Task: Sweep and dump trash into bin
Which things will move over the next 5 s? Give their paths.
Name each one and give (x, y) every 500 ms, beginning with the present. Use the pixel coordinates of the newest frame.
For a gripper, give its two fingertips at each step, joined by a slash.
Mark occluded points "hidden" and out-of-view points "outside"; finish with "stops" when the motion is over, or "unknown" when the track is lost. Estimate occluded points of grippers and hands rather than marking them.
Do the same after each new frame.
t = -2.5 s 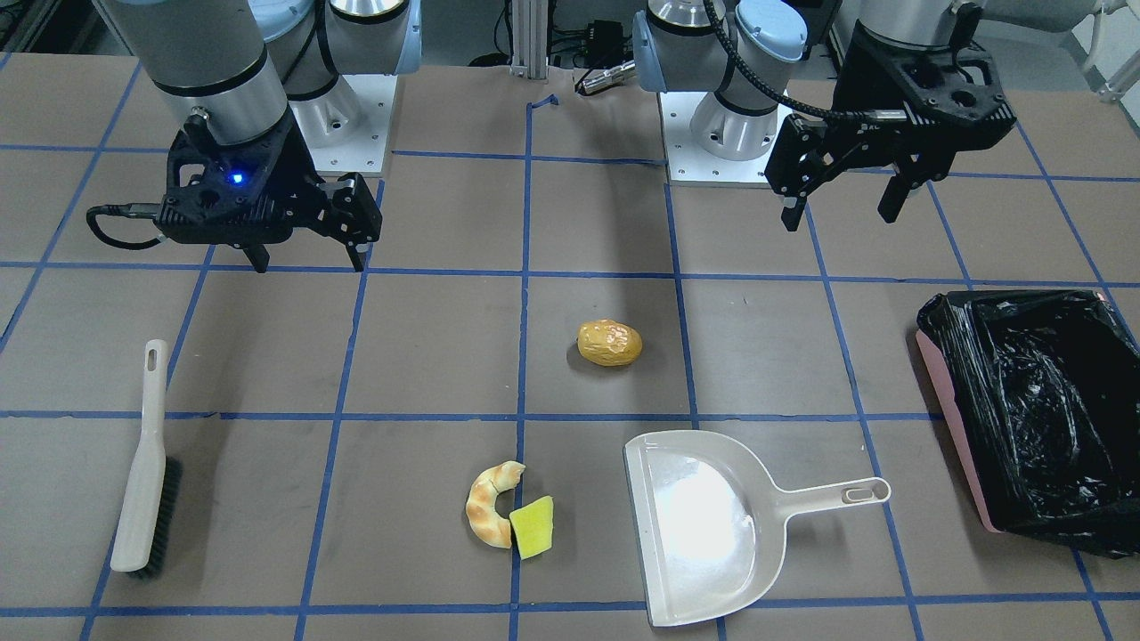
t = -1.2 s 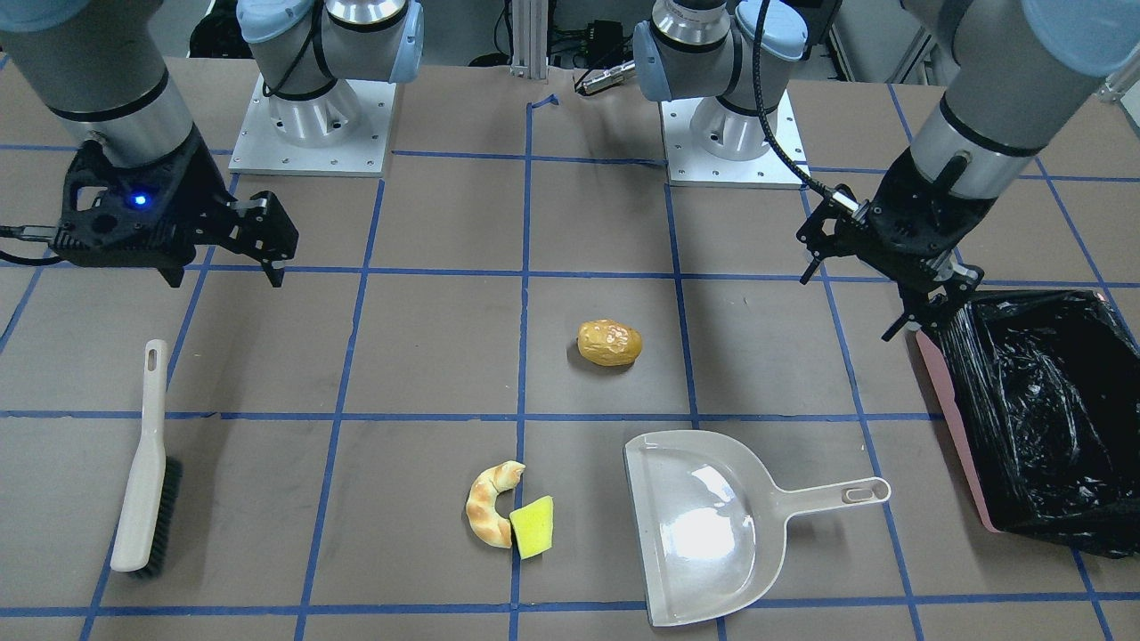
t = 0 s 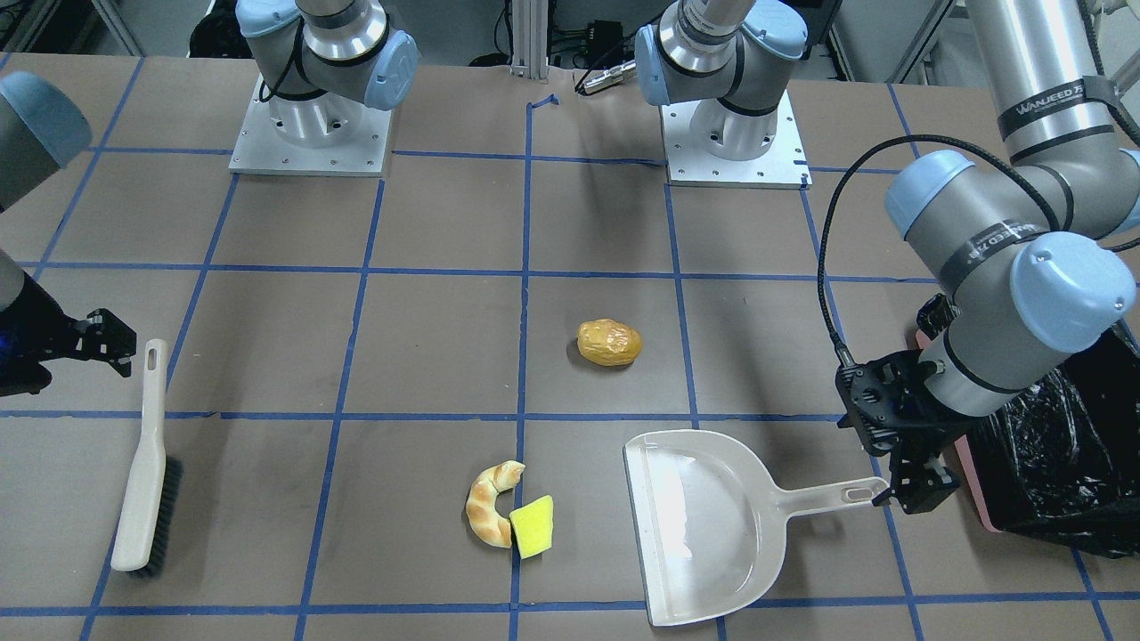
white hand brush: (146, 467) (146, 467) (146, 467) (146, 467) (147, 466) (161, 467) (185, 473) (240, 482) (315, 492) (390, 502) (437, 500)
white dustpan: (730, 522) (730, 522) (730, 522) (730, 522) (730, 522) (731, 524) (733, 534) (728, 533) (718, 524) (709, 516) (702, 513)
robot's left gripper: (876, 500)/(843, 429) (857, 515)/(828, 445) (853, 531)/(821, 460) (855, 519)/(823, 451) (858, 524)/(825, 456) (851, 519)/(824, 462) (847, 507)/(834, 482) (831, 505)/(819, 480) (820, 498)/(809, 473) stops
robot's right gripper: (125, 371)/(40, 386) (161, 390)/(83, 397) (183, 397)/(116, 404) (183, 396)/(133, 402) (189, 385)/(150, 389) (176, 384)/(157, 386) (189, 385)/(168, 386) (296, 392)/(275, 392) (371, 398)/(350, 397) (426, 405)/(406, 403) (469, 408)/(451, 406)

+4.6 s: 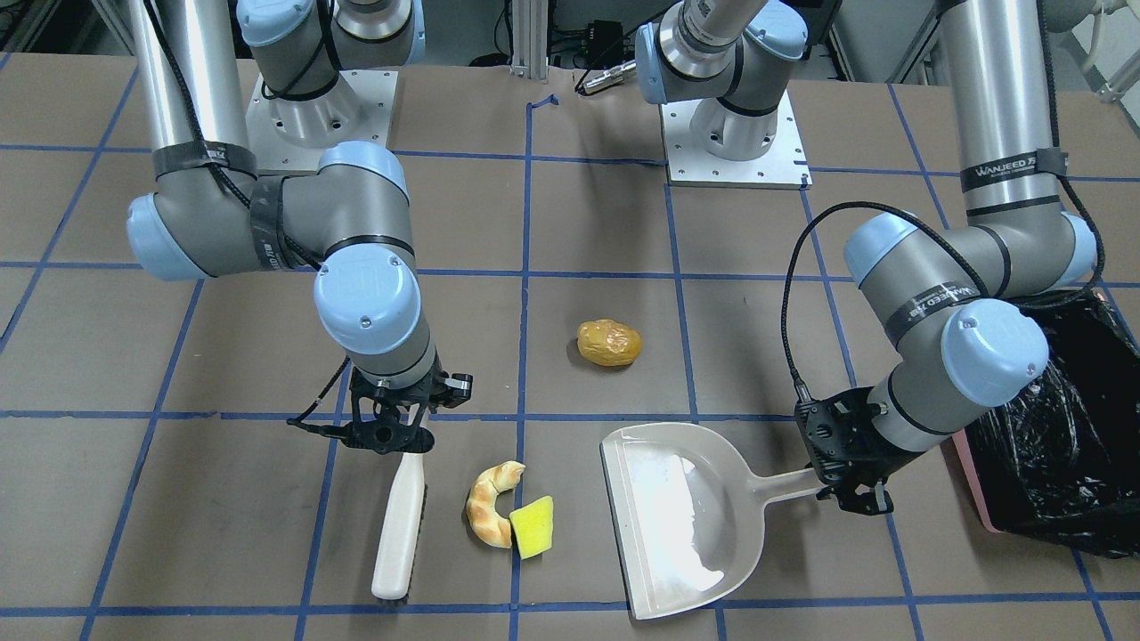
white hand brush: (403, 504) (444, 500) (485, 495) (537, 497) (592, 496) (636, 481) (595, 467) (556, 442) (551, 388) (549, 340) (571, 342)
white dustpan: (707, 515) (701, 512) (694, 510) (691, 509) (691, 509) (691, 509) (701, 504) (716, 479) (732, 420) (746, 366) (741, 361)
curved croissant: (492, 502) (513, 503) (534, 504) (572, 513) (619, 515) (654, 491) (670, 489) (679, 464) (696, 407) (710, 356) (705, 351)
yellow and green sponge: (533, 527) (551, 530) (570, 533) (611, 527) (661, 506) (688, 474) (698, 472) (709, 448) (726, 393) (740, 343) (736, 338)
robot's left gripper: (818, 495)/(809, 471) (815, 494)/(806, 470) (806, 494)/(797, 470) (800, 494)/(791, 469) (799, 494)/(791, 469) (800, 495)/(792, 470) (808, 494)/(801, 469) (838, 484)/(831, 459) (861, 434)/(856, 411) (846, 372)/(843, 350) (836, 359)/(833, 338)
robot's right gripper: (434, 406)/(414, 404) (477, 407)/(459, 405) (515, 404)/(497, 401) (572, 408)/(554, 404) (635, 415)/(617, 411) (675, 392)/(657, 388) (652, 380)/(633, 375) (589, 350)/(569, 344) (564, 294)/(546, 289) (575, 265)/(559, 262) (591, 264)/(575, 262)

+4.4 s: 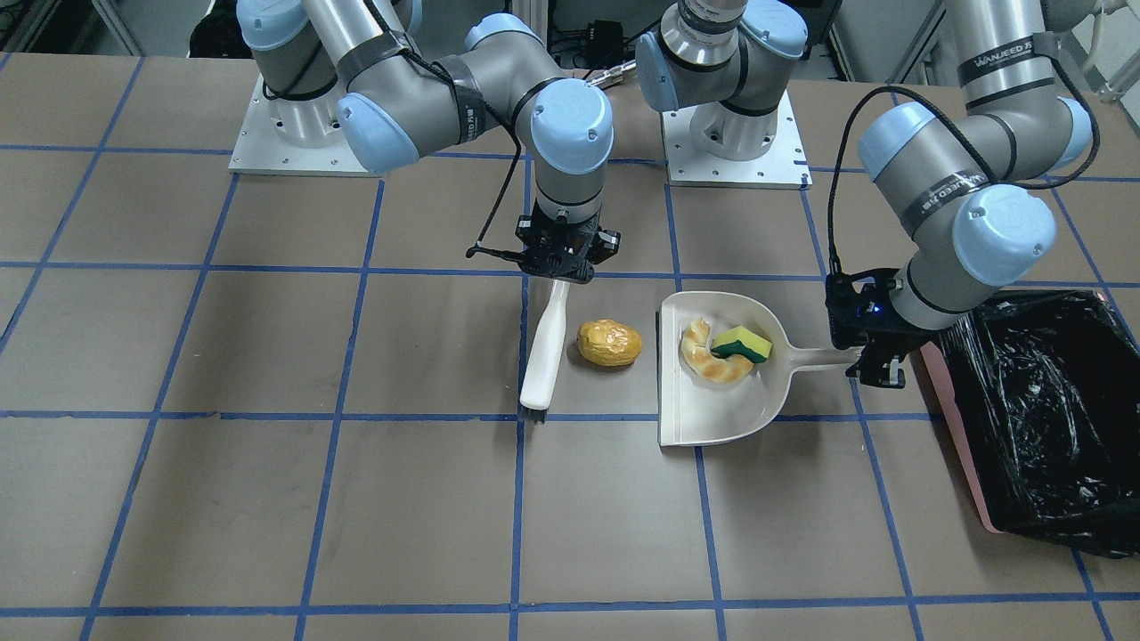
white hand brush: (547, 340) (569, 342) (590, 343) (592, 346) (589, 349) (585, 352) (476, 375) (325, 405) (201, 433) (167, 452) (132, 470)
white dustpan: (746, 367) (742, 362) (737, 357) (736, 360) (736, 365) (736, 371) (806, 373) (904, 375) (994, 369) (1058, 341) (1122, 312)
curved croissant: (711, 356) (706, 351) (701, 347) (703, 348) (706, 352) (710, 355) (774, 351) (863, 344) (946, 334) (1010, 312) (1074, 291)
yellow and green sponge: (741, 344) (736, 339) (731, 334) (731, 337) (731, 342) (732, 348) (799, 343) (892, 334) (977, 322) (1039, 299) (1100, 275)
golden potato-shaped lump: (609, 342) (620, 346) (630, 350) (642, 353) (655, 355) (668, 357) (747, 358) (851, 358) (948, 354) (1020, 336) (1093, 318)
robot's left gripper: (849, 377)/(846, 355) (836, 359)/(833, 337) (836, 360)/(832, 339) (837, 362)/(834, 340) (839, 363)/(835, 342) (839, 373)/(834, 351) (861, 380)/(853, 358) (973, 363)/(956, 340) (1085, 317)/(1062, 297) (1137, 273)/(1113, 257) outside
robot's right gripper: (574, 267)/(558, 264) (589, 262)/(572, 260) (622, 282)/(606, 281) (675, 291)/(658, 289) (669, 289)/(652, 286) (631, 279)/(613, 276) (519, 277)/(499, 274) (392, 301)/(370, 299) (239, 342)/(216, 341) (186, 377)/(165, 376) (169, 388)/(148, 388)

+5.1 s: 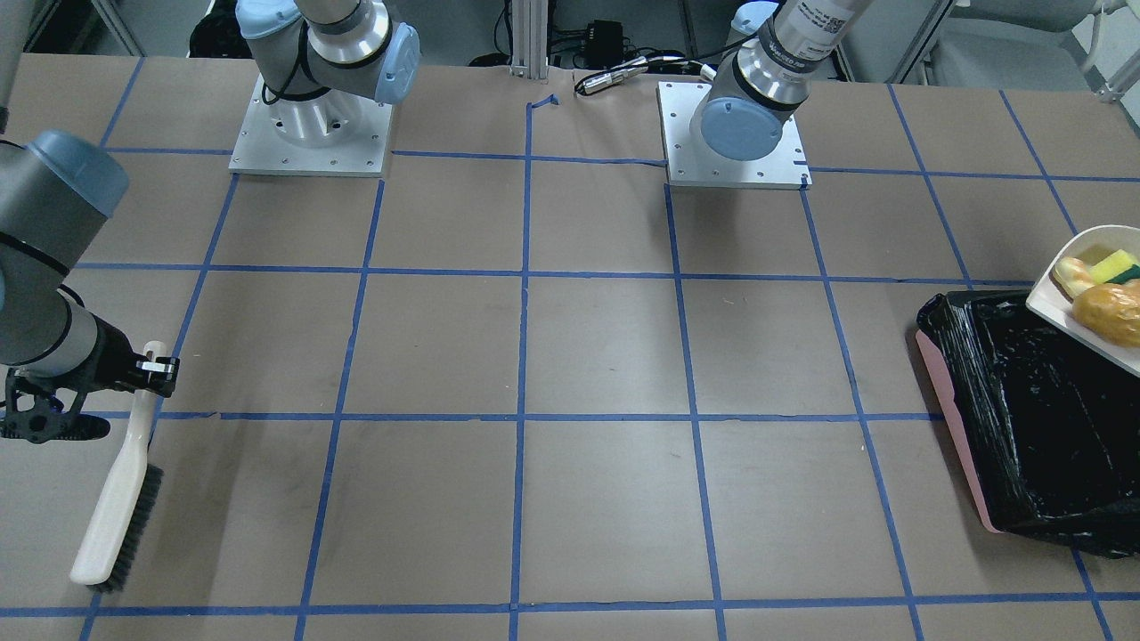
white dustpan: (1138, 304) (1128, 302) (1126, 299) (1138, 295) (1138, 301) (1138, 306) (1037, 368) (933, 430) (853, 479) (797, 515) (765, 525)
curved croissant: (1092, 285) (1090, 273) (1091, 281) (1093, 325) (1072, 361) (1051, 397) (1051, 397) (1051, 397) (1051, 397) hidden hidden
yellow and green sponge: (1117, 269) (1114, 258) (1115, 264) (1112, 301) (1065, 327) (1019, 353) (1019, 353) (1019, 353) (1019, 353) hidden hidden
golden potato-shaped lump: (1113, 313) (1098, 307) (1088, 303) hidden hidden (994, 377) (994, 377) (994, 377) (994, 377) hidden hidden
robot's left gripper: outside outside outside outside outside outside outside (1121, 418)/(1102, 390) (969, 477)/(955, 448) (910, 514)/(898, 487) (885, 518)/(875, 492)
robot's right gripper: (169, 390)/(149, 389) (171, 392)/(151, 391) (176, 393)/(156, 393) (181, 395)/(161, 394) (181, 395)/(162, 394) (181, 395)/(162, 394) (183, 394)/(164, 394) (184, 395)/(164, 394) (188, 396)/(148, 395) (191, 395)/(121, 392) (165, 370)/(85, 365)

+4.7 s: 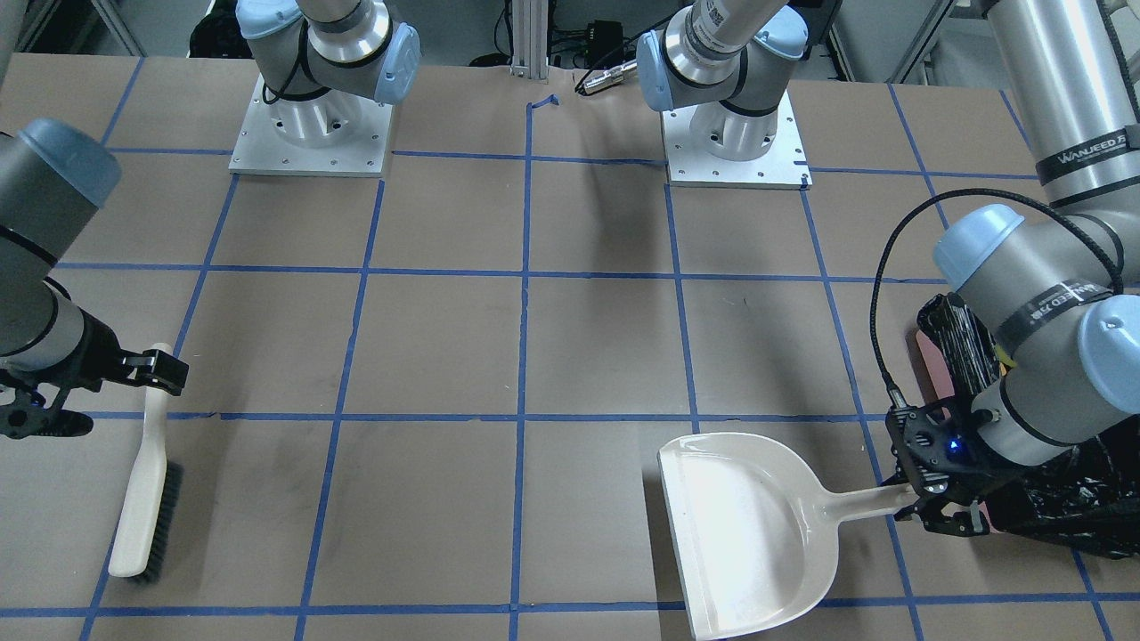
white dustpan: (771, 531) (761, 520) (750, 509) stops
robot's left gripper: (898, 516)/(886, 489) (876, 518)/(867, 492) (859, 508)/(852, 482) (863, 516)/(848, 462) (875, 499)/(844, 426) (846, 435)/(781, 372) (879, 318)/(783, 287) (866, 245)/(776, 238) (845, 238)/(760, 233) stops
robot's right gripper: (179, 389)/(105, 385) (168, 353)/(84, 347) (263, 320)/(176, 316) (300, 300)/(211, 298) (302, 252)/(214, 251) (330, 206)/(244, 212) (322, 205)/(234, 207) stops

